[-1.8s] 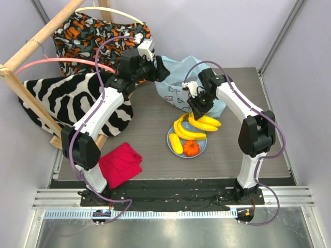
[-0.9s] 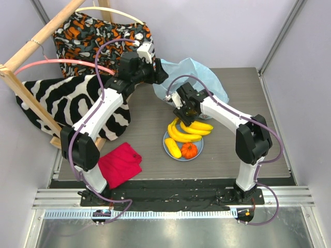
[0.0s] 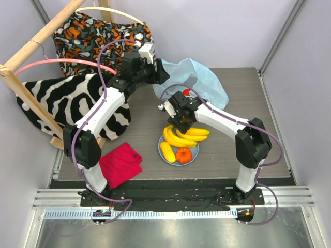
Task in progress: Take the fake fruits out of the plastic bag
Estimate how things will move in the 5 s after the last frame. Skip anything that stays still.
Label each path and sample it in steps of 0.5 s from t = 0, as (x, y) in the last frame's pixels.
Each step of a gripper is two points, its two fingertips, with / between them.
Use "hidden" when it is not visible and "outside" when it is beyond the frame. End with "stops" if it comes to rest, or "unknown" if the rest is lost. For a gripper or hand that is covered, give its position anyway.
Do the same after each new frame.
light blue plastic bag: (190, 86) (190, 86) (190, 86) (189, 89) (188, 91) (190, 93) (190, 95) stops
round red fruit: (187, 93) (188, 93) (188, 93) hidden (186, 96) (187, 99) stops
robot's left gripper: (159, 74)/(169, 75) (160, 74)/(170, 75) (160, 74)/(170, 75) (161, 73)/(171, 74) (159, 80)/(166, 81) (158, 98)/(159, 98) (163, 111)/(163, 111) (160, 112)/(163, 113) stops
robot's right gripper: (183, 132)/(187, 126) (183, 131)/(187, 126) (178, 137)/(184, 128) (179, 126)/(188, 112) (186, 89)/(195, 83) (194, 118)/(199, 114) (192, 102)/(200, 97) (181, 98)/(192, 92) (184, 102)/(195, 94) (177, 100)/(186, 89) (182, 103)/(189, 92)

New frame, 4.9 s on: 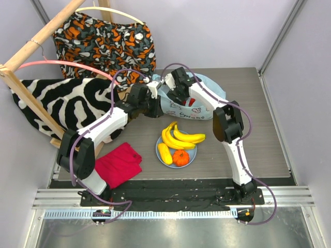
round red fruit: (189, 101) (190, 99) (190, 98) (191, 100) (191, 102) (191, 102) (191, 101) hidden (190, 91) stops
yellow-green mango: hidden hidden (205, 111) hidden hidden hidden hidden hidden (208, 107) stops
robot's left gripper: (160, 113)/(163, 113) (160, 112)/(163, 113) (157, 105)/(160, 105) (155, 102)/(158, 102) (150, 99)/(153, 100) (148, 101)/(152, 101) (149, 101)/(153, 101) (149, 101)/(153, 101) (159, 92)/(164, 92) (178, 87)/(186, 88) (173, 108)/(182, 110)
robot's right gripper: (180, 104)/(188, 93) (186, 96)/(187, 94) (195, 81)/(197, 79) (197, 88)/(203, 83) (174, 103)/(177, 100) (180, 103)/(183, 99) (188, 104)/(195, 93) (191, 98)/(196, 92) (199, 88)/(202, 85) (203, 89)/(206, 86) (205, 82)/(213, 76)

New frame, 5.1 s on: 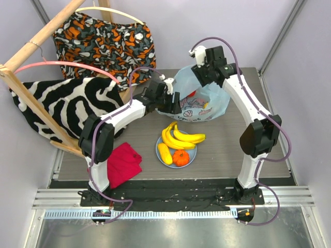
light blue plastic bag: (197, 96) (196, 99) (197, 100) (199, 98) (199, 99) (200, 100) (199, 97) (198, 94) (194, 88) (191, 83) (190, 82)
round red fruit: (191, 92) (190, 96) (191, 97) (191, 97) (189, 97) (187, 96) (190, 95) hidden hidden hidden (188, 81)
robot's left gripper: (172, 110)/(182, 111) (171, 113)/(181, 115) (172, 112)/(182, 115) (170, 115)/(180, 116) (168, 116)/(178, 117) (166, 112)/(176, 113) (166, 112)/(176, 113) (165, 115)/(175, 116) (166, 117)/(176, 118) stops
robot's right gripper: (200, 82)/(208, 76) (188, 97)/(191, 94) (201, 81)/(213, 73) (181, 85)/(186, 80) (180, 97)/(182, 96) (187, 97)/(187, 97) (184, 104)/(195, 94) (181, 99)/(193, 89) (178, 86)/(191, 78) (181, 83)/(192, 78) (191, 80)/(192, 80)

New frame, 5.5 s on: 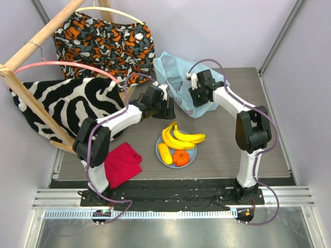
light blue plastic bag: (189, 85) (190, 87) (190, 87) (190, 89) (186, 95) (186, 97) (185, 94) (184, 96) (186, 92) stops
round red fruit: hidden (184, 81) (184, 81) (179, 90) hidden (174, 97) hidden (177, 91) (180, 104) (175, 132) (170, 147)
yellow-green mango: hidden (205, 99) (205, 99) hidden (201, 106) hidden hidden hidden hidden hidden hidden
pink hanger: (64, 66) (63, 66) (58, 70) (58, 74) stops
robot's left gripper: (164, 115)/(175, 116) (156, 88)/(171, 87) (151, 90)/(165, 88) (162, 101)/(162, 101) (162, 108)/(162, 108) (162, 112)/(162, 112) (162, 113)/(162, 113) (162, 114)/(162, 114) (166, 101)/(166, 101) (162, 103)/(163, 103) (158, 105)/(158, 105)
robot's right gripper: (195, 105)/(197, 104) (194, 92)/(198, 90) (195, 95)/(201, 93) (186, 88)/(191, 85) (168, 103)/(172, 100) (170, 99)/(182, 91) (170, 98)/(179, 92) (174, 97)/(183, 91) (177, 107)/(184, 98) (180, 143)/(180, 130) (175, 154)/(171, 141)

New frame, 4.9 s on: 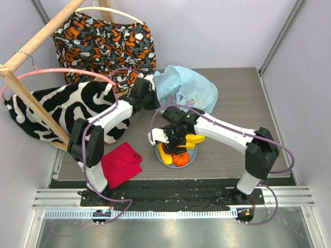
light blue plastic bag: (186, 90) (183, 91) (183, 91) (182, 92) (181, 93) (179, 92) (180, 80) (183, 74) (182, 93) (179, 94) (175, 94)
zebra-print cloth: (68, 112) (69, 113) (69, 113) (69, 113) (69, 113) (70, 113) (75, 111) (75, 115) (63, 124) stops
pink hanger: (58, 74) (58, 74) (58, 74) (58, 74) (58, 74) (58, 74) (59, 74) (58, 77) (53, 88) stops
robot's left gripper: (159, 106)/(159, 105) (155, 105)/(156, 105) (155, 105)/(156, 105) (156, 104)/(156, 104) (158, 105)/(158, 105) (159, 105)/(159, 105) (162, 65)/(162, 65) (168, 105)/(168, 105) (173, 112)/(173, 112) (173, 110)/(173, 110) (169, 118)/(169, 118)
robot's right gripper: (176, 153)/(172, 140) (176, 153)/(172, 141) (180, 155)/(175, 140) (182, 153)/(177, 136) (189, 111)/(193, 94) (168, 101)/(176, 92) (182, 77)/(195, 69) (194, 101)/(208, 93) (193, 106)/(204, 98) (177, 105)/(178, 104) (181, 95)/(181, 94)

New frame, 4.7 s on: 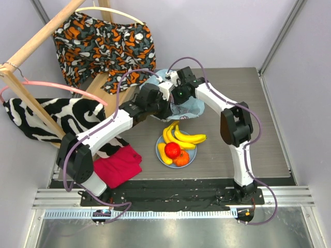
light blue plastic bag: (175, 96) (175, 93) (184, 97) (194, 105) (193, 104) (193, 98) (200, 99) (198, 87) stops
yellow-green mango: hidden (186, 97) (195, 102) (206, 109) (204, 109) hidden (203, 100) (193, 112) (180, 130) (176, 134) (174, 135)
robot's left gripper: (172, 113)/(172, 113) (168, 121)/(168, 121) (167, 120)/(167, 120) (172, 121)/(172, 121) (173, 120)/(173, 120) (173, 120)/(173, 120) (177, 109)/(177, 109) (170, 84)/(170, 84) (165, 93)/(167, 93) stops
robot's right gripper: (176, 104)/(176, 103) (190, 89)/(191, 89) (212, 104)/(212, 104) (198, 103)/(201, 101) (197, 115)/(205, 106) (206, 110)/(214, 101) (199, 102)/(207, 95) (191, 113)/(198, 105) (177, 136)/(180, 127) (175, 141)/(178, 128) (174, 138)/(179, 124)

